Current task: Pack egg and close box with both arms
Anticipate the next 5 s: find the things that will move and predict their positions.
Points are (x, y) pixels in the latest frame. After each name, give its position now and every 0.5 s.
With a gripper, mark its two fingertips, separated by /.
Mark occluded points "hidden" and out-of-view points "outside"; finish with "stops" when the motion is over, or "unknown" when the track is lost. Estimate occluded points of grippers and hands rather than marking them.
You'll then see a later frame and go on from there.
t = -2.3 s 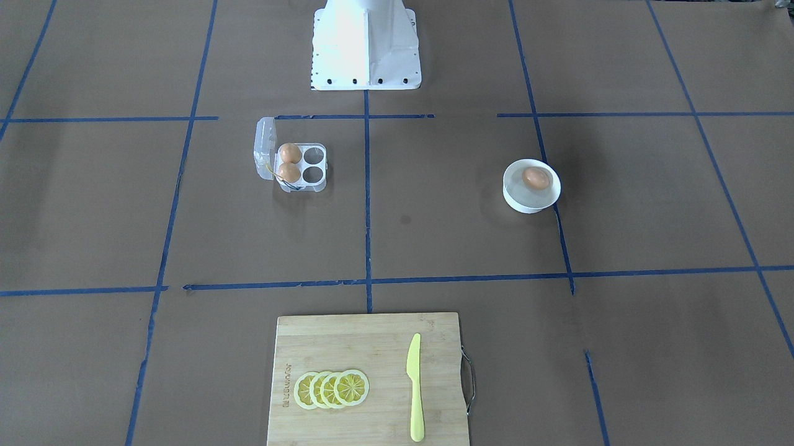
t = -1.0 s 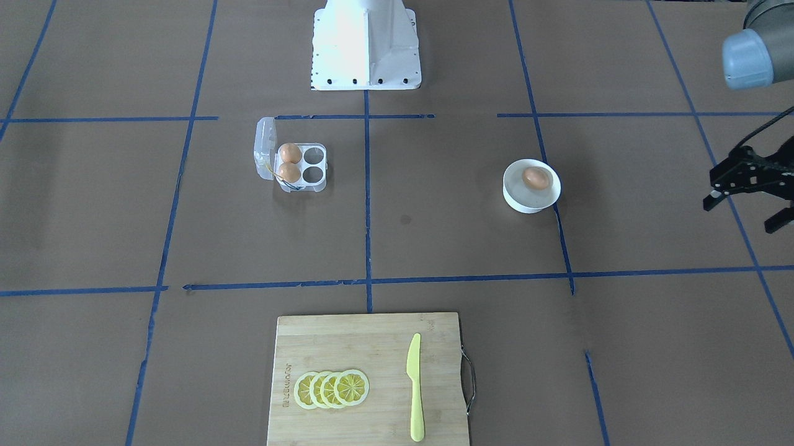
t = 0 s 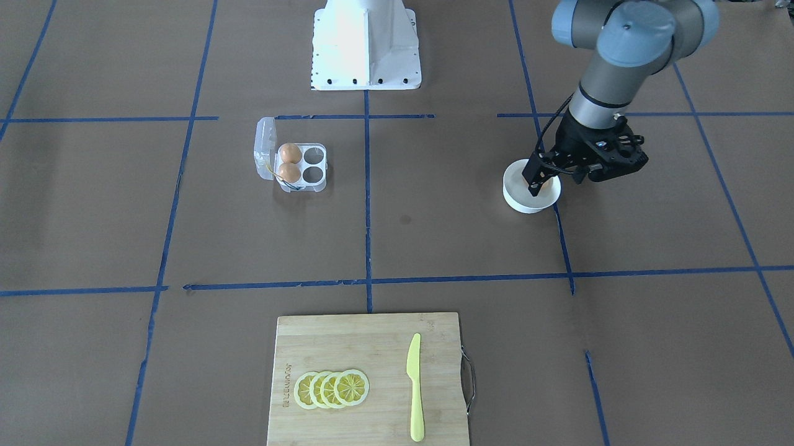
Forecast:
robot's left gripper: (576, 182)/(536, 193) (554, 175)/(520, 188) (555, 178)/(522, 192) (550, 177)/(518, 191) (549, 178)/(518, 192) (548, 179)/(519, 192) (551, 180)/(522, 193) (547, 179)/(518, 191) (541, 177)/(513, 188) stops

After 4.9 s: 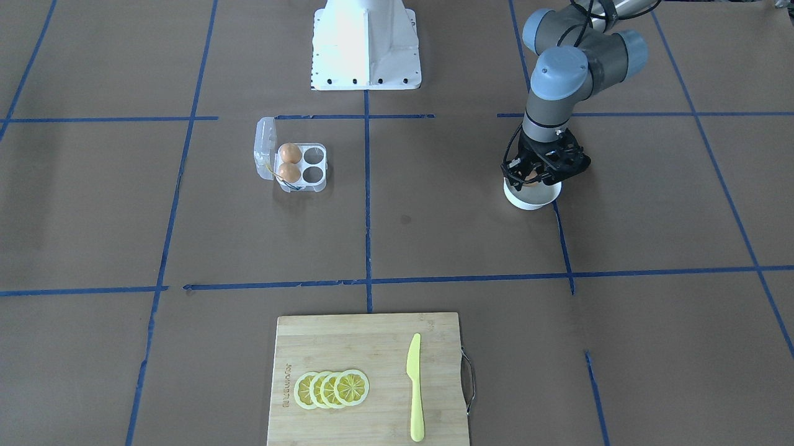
brown egg: (531, 177) (531, 176) (529, 173) (479, 166) (405, 156) (353, 149) (324, 149) (318, 156) (311, 164) (307, 164) (304, 165)
robot's left gripper: (536, 181)/(518, 188) (537, 178)/(518, 186) (544, 169)/(524, 178) (496, 173)/(475, 181) (399, 161)/(374, 159) (342, 154)/(320, 145) (323, 166)/(301, 156) (316, 173)/(294, 163) (317, 178)/(296, 168) (311, 178)/(289, 169) (311, 179)/(289, 170)

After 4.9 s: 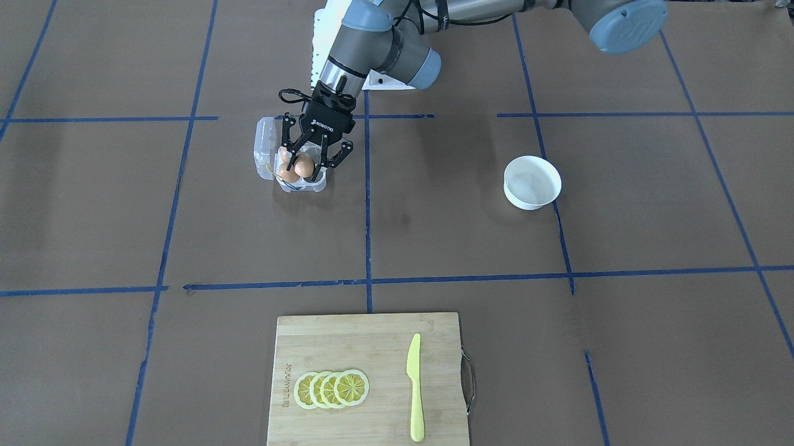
robot's left gripper: (311, 179)/(289, 170) (311, 179)/(289, 170) (321, 179)/(283, 162) (324, 181)/(281, 162) (361, 186)/(315, 166) (440, 195)/(389, 175) (557, 198)/(497, 176) (617, 197)/(552, 174) (638, 199)/(571, 177) (650, 204)/(583, 182) (662, 204)/(598, 186)
robot's right gripper: outside outside outside outside outside (22, 167)/outside (134, 166)/(116, 169) (195, 143)/(195, 143) (259, 139)/(259, 139) (325, 141)/(325, 141) (355, 131)/(346, 134)

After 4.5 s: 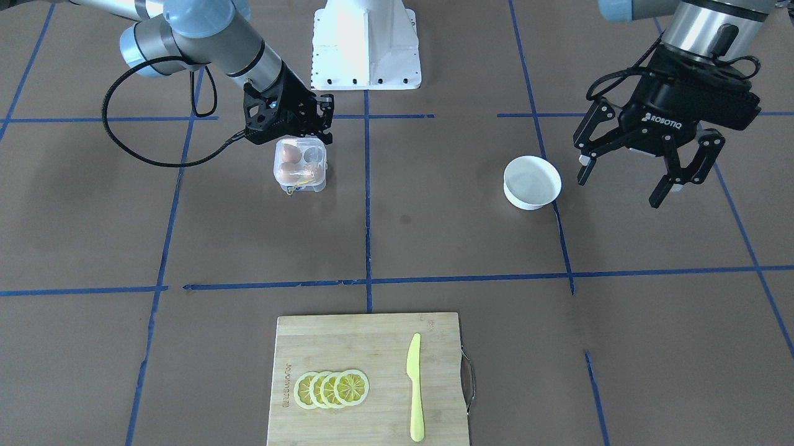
robot's left gripper: (650, 204)/(583, 183) (663, 204)/(600, 186) (758, 203)/(692, 190) outside outside outside outside outside outside outside outside
robot's right gripper: (327, 141)/(327, 141) (356, 130)/(345, 134) (324, 151)/(279, 159) (196, 176)/(137, 184) (17, 164)/outside outside outside outside stops

